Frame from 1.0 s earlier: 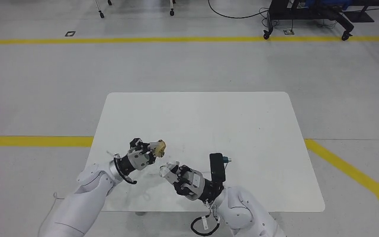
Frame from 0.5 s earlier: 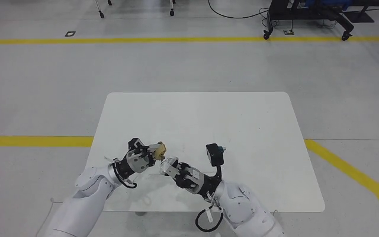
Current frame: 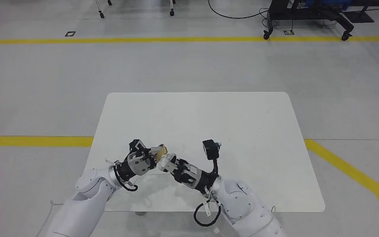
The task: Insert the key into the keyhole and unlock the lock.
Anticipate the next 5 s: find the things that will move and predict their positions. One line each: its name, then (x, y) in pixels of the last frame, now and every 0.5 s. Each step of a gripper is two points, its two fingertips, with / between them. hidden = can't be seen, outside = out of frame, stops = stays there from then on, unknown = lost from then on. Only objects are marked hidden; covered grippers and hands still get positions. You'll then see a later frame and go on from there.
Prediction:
brass padlock: (159, 153) (157, 152) (158, 149) (159, 148) (161, 152) (165, 158) (166, 159) (168, 160) (169, 160) (169, 156) (170, 154)
small silver key: (162, 157) (163, 158) (165, 155) (166, 153) (167, 157) (171, 165) (172, 166) (174, 167) (175, 167) (177, 162) (179, 160)
robot's left gripper: (166, 148)/(166, 148) (165, 148)/(165, 147) (163, 145)/(163, 145) (161, 141)/(161, 141) (164, 147)/(164, 146) (167, 153)/(167, 153) (170, 156)/(171, 156) (172, 158)/(172, 158) (172, 156)/(172, 156) (171, 151)/(171, 151) (168, 150)/(168, 150)
robot's right gripper: (160, 160)/(160, 160) (161, 160)/(161, 160) (171, 176)/(169, 153) (158, 172)/(182, 152) (158, 178)/(183, 153) (167, 182)/(192, 155) (176, 175)/(185, 163) (175, 169)/(177, 165) (176, 166)/(176, 166) (174, 164)/(174, 164) (178, 163)/(179, 163)

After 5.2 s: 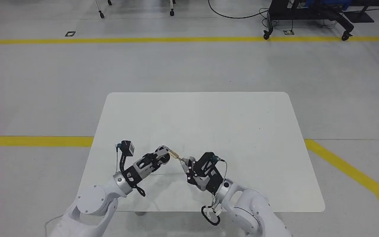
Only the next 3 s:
brass padlock: (170, 153) (174, 155) (181, 154) (185, 147) stops
small silver key: (180, 159) (183, 162) (187, 160) (190, 153) stops
robot's left gripper: (168, 150)/(168, 150) (170, 151)/(170, 151) (180, 147)/(180, 147) (176, 150)/(186, 141) (157, 146)/(165, 137) (109, 141)/(123, 137) (83, 150)/(103, 142)
robot's right gripper: (180, 161)/(181, 161) (176, 177)/(206, 151) (175, 181)/(208, 152) (175, 181)/(208, 152) (175, 181)/(208, 152) (189, 166)/(225, 144) (269, 144)/(298, 145)

